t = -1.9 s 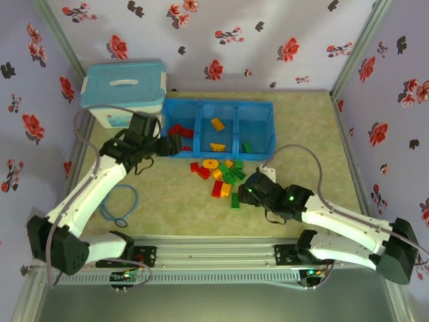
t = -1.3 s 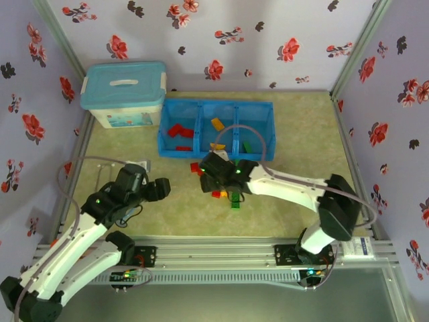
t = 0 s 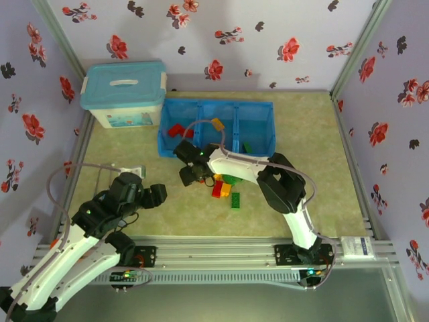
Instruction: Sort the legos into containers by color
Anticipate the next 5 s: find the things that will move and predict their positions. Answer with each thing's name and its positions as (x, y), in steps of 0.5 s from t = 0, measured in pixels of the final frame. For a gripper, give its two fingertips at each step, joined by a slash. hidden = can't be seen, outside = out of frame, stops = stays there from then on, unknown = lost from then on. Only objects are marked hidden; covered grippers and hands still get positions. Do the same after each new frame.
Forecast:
red lego brick: (202, 178) (199, 183) (199, 184) hidden hidden hidden (184, 138) stops
robot's left gripper: (147, 191)/(163, 189) (149, 192)/(165, 189) (149, 191)/(166, 189) (149, 191)/(166, 189) (147, 191)/(164, 189) (146, 192)/(163, 190) (151, 190)/(168, 188) (167, 187)/(185, 186) (183, 172)/(200, 170) (188, 168)/(201, 167) (190, 164)/(200, 164)
robot's right gripper: (188, 180)/(203, 173) (191, 180)/(207, 173) (192, 184)/(204, 179) (194, 183)/(200, 180) (177, 153)/(184, 151) (175, 135)/(192, 131) (180, 137)/(198, 132) (220, 156)/(239, 153) (248, 180)/(267, 181) (250, 184)/(268, 185) (251, 185)/(268, 186)

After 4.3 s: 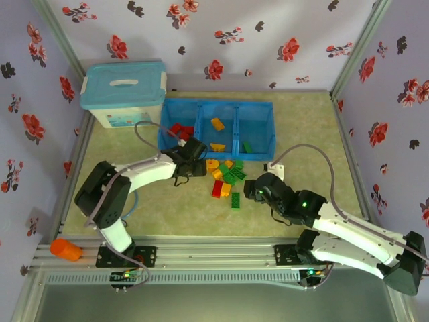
robot's left gripper: (186, 169)/(201, 168) (189, 164)/(201, 164) (191, 165)/(198, 165) (187, 161)/(193, 160) (176, 133)/(182, 132) (173, 136)/(191, 136) (191, 168)/(207, 172) (208, 185)/(218, 188) (209, 188)/(216, 189) (191, 191)/(204, 192) (195, 190)/(208, 192)

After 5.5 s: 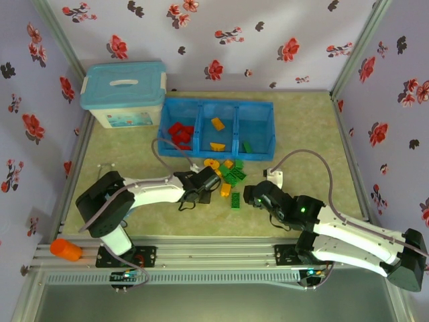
red lego brick: (184, 137) (184, 137) (184, 138) (181, 142) stops
yellow lego brick: (226, 190) (226, 190) (226, 190) (226, 190) (226, 190) hidden hidden hidden hidden hidden (214, 140)
robot's left gripper: (197, 193)/(204, 194) (181, 159)/(188, 158) (176, 135)/(183, 134) (168, 132)/(185, 129) (161, 150)/(178, 147) (155, 170)/(172, 168) (154, 183)/(171, 181) (153, 184)/(170, 182) (154, 184)/(169, 183) (157, 188)/(173, 187) (160, 191)/(175, 191)
robot's right gripper: (249, 188)/(265, 190) (250, 190)/(265, 192) (249, 190)/(264, 192) (245, 189)/(261, 190) (236, 188)/(252, 189) (222, 191)/(238, 190) (218, 191)/(231, 191) (219, 191)/(230, 190) (218, 186)/(225, 186) (220, 145)/(227, 146) (210, 134)/(224, 133)

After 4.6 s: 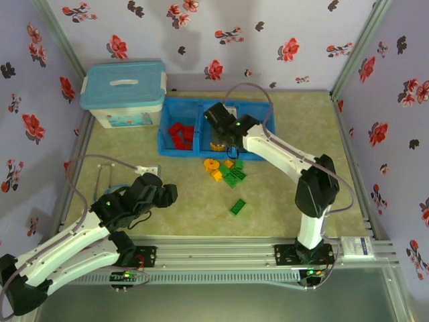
small yellow lego brick: (217, 175) (217, 175) (217, 175) hidden hidden hidden hidden hidden (218, 138) (223, 133) (223, 133)
robot's left gripper: (158, 189)/(174, 188) (160, 192)/(176, 192) (174, 191)/(190, 192) (197, 181)/(213, 183) (205, 176)/(219, 177) (210, 173)/(219, 174) (213, 175)/(218, 176) (215, 158)/(220, 159) (207, 125)/(225, 127) (197, 156)/(207, 157) (198, 162)/(208, 163)
robot's right gripper: (220, 138)/(227, 138) (208, 130)/(226, 129) (224, 145)/(244, 144) (249, 177)/(268, 179) (259, 184)/(275, 188) (261, 186)/(276, 190) (262, 187)/(276, 191) (262, 188)/(275, 192) (261, 189)/(274, 193) stops

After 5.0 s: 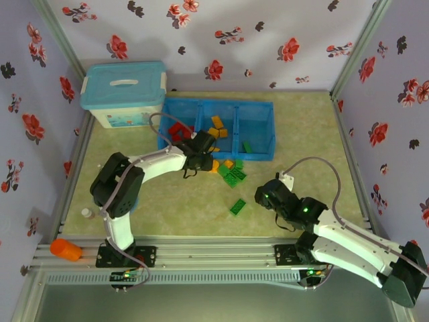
round yellow lego piece: (211, 165) (211, 165) (210, 167) hidden (208, 182) hidden hidden hidden hidden (219, 139) (219, 139)
robot's left gripper: (198, 163)/(208, 163) (199, 161)/(209, 162) (199, 164)/(209, 164) (191, 181)/(208, 181) (198, 179)/(215, 180) (202, 182)/(213, 183) (203, 161)/(212, 161) (203, 126)/(219, 127) (196, 134)/(216, 137) (177, 170)/(197, 172) (168, 181)/(187, 181)
robot's right gripper: (261, 191)/(273, 195) (261, 192)/(273, 196) (261, 192)/(272, 196) (260, 192)/(272, 196) (260, 193)/(271, 196) (260, 193)/(271, 196) (260, 193)/(271, 196) (258, 193)/(272, 197) (255, 195)/(271, 200) (245, 203)/(260, 205) (228, 203)/(245, 206)

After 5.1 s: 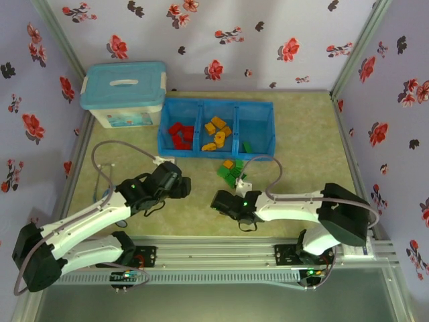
robot's left gripper: (167, 182)/(186, 182) (166, 183)/(185, 184) (165, 185)/(184, 185) (168, 193)/(187, 194) (174, 201)/(192, 203) (176, 200)/(194, 202) stops
robot's right gripper: (228, 204)/(244, 207) (231, 203)/(243, 205) (235, 203)/(242, 205) (251, 167)/(257, 169) (257, 140)/(264, 142) (254, 140)/(272, 144) (234, 175)/(250, 176) (226, 182)/(237, 181) (217, 187)/(227, 186) (216, 191)/(230, 189) (213, 192)/(228, 186)

